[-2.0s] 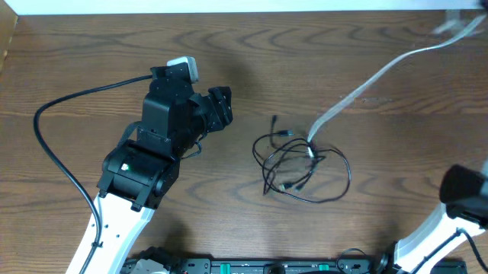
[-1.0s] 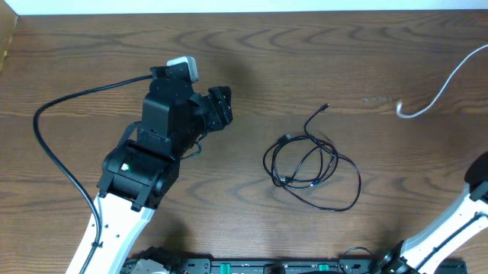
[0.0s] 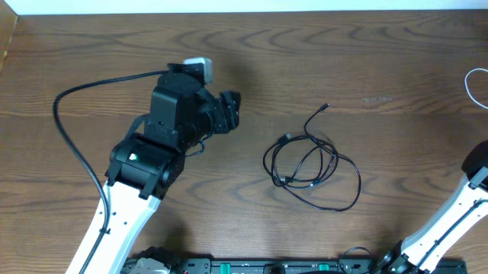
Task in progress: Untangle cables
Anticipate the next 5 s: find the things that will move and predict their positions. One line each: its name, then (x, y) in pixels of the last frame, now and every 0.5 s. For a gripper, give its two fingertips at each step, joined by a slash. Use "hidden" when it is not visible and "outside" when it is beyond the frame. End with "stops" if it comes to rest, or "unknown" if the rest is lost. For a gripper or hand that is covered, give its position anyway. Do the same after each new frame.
black USB cable: (303, 156) (303, 156) (303, 156) (290, 146) (267, 128) (244, 112) (218, 107) (188, 117) (162, 122) (144, 122) (146, 116)
black USB cable: (316, 174) (316, 174) (316, 174) (301, 161) (276, 139) (261, 127) stops
robot's left gripper: (213, 97)/(240, 96) (271, 130)/(291, 139) (296, 160)/(312, 167) (304, 139)/(306, 139) (288, 84)/(289, 85) (254, 44)/(256, 44) (199, 28)/(200, 28) (163, 48)/(165, 48) (97, 41)/(98, 40) (78, 12)/(78, 11) (79, 9)/(79, 7)
robot's right gripper: outside (461, 28)/outside (443, 30)/(473, 50) (440, 31)/(469, 50) (396, 44)/(422, 57) (341, 50)/(368, 53) (321, 55)/(349, 54) (285, 75)/(312, 68) (237, 116)/(258, 101) (183, 143)/(189, 114) (149, 168)/(151, 141)

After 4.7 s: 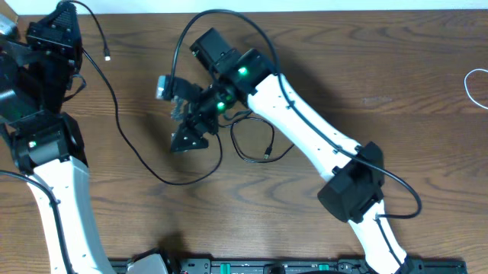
black USB cable: (139, 122) (151, 112) (164, 101) (177, 91) (278, 47) (385, 49) (462, 129) (471, 141) (452, 110) (440, 90) (440, 90)
black USB cable: (261, 127) (265, 126) (269, 126) (273, 125) stops
robot's left gripper: (71, 6)/(71, 5) (83, 9)/(83, 8) (85, 10)/(85, 9) (91, 21)/(89, 11) (107, 53)/(105, 31) (119, 65)/(123, 43) (147, 65)/(160, 50) (176, 65)/(193, 55) (183, 68)/(202, 57) (180, 74)/(201, 65) (161, 85)/(184, 73)
robot's right gripper: (172, 151)/(174, 123) (132, 173)/(137, 147) (145, 150)/(145, 150) (212, 129)/(212, 129) (265, 49)/(265, 49) outside outside outside outside (437, 54)/(466, 76) (327, 63)/(358, 63)

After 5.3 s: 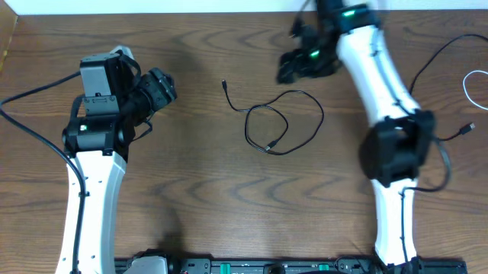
black USB cable: (276, 123) (276, 123) (276, 123) (276, 123) (274, 127) (277, 122) (323, 108) (423, 151) (435, 170) (446, 189) (446, 189)
robot's left gripper: (148, 92)/(171, 78) (147, 96)/(171, 82) (148, 99)/(172, 85) (149, 103)/(172, 89) (149, 108)/(173, 93) (149, 108)/(173, 93) (149, 108)/(173, 93) (148, 107)/(172, 93) (148, 108)/(172, 93) (144, 110)/(176, 91) (144, 110)/(176, 91)
robot's right gripper: (278, 81)/(305, 76) (252, 109)/(269, 89) (260, 114)/(263, 89) (259, 112)/(261, 95) (260, 113)/(260, 113) (273, 111)/(273, 111) (350, 32)/(350, 32) (464, 56)/(464, 56) outside outside (413, 85)/(459, 89)

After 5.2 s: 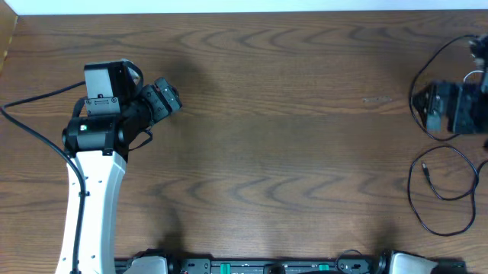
robot's left gripper: (144, 110)/(176, 91) (144, 110)/(176, 91) (144, 110)/(176, 91) (144, 110)/(176, 91) (144, 110)/(176, 91) (144, 110)/(176, 91) (144, 110)/(176, 91) (144, 110)/(176, 91) (144, 110)/(176, 91) (134, 114)/(170, 99) (131, 133)/(175, 136)
robot's right gripper: (415, 100)/(469, 101) (424, 116)/(484, 116) (432, 118)/outside (426, 114)/outside (444, 128)/(473, 150) (415, 139)/(444, 152) (384, 144)/(419, 153) (370, 150)/(411, 153) stops

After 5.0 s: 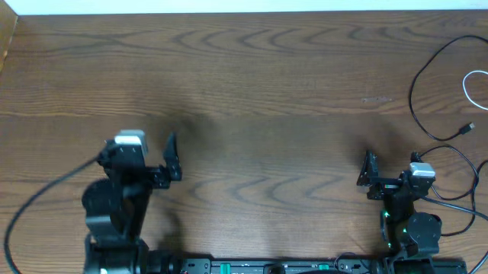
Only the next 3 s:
robot's left gripper: (131, 133)/(175, 136) (146, 141)/(187, 150) (151, 150)/(190, 159) stops

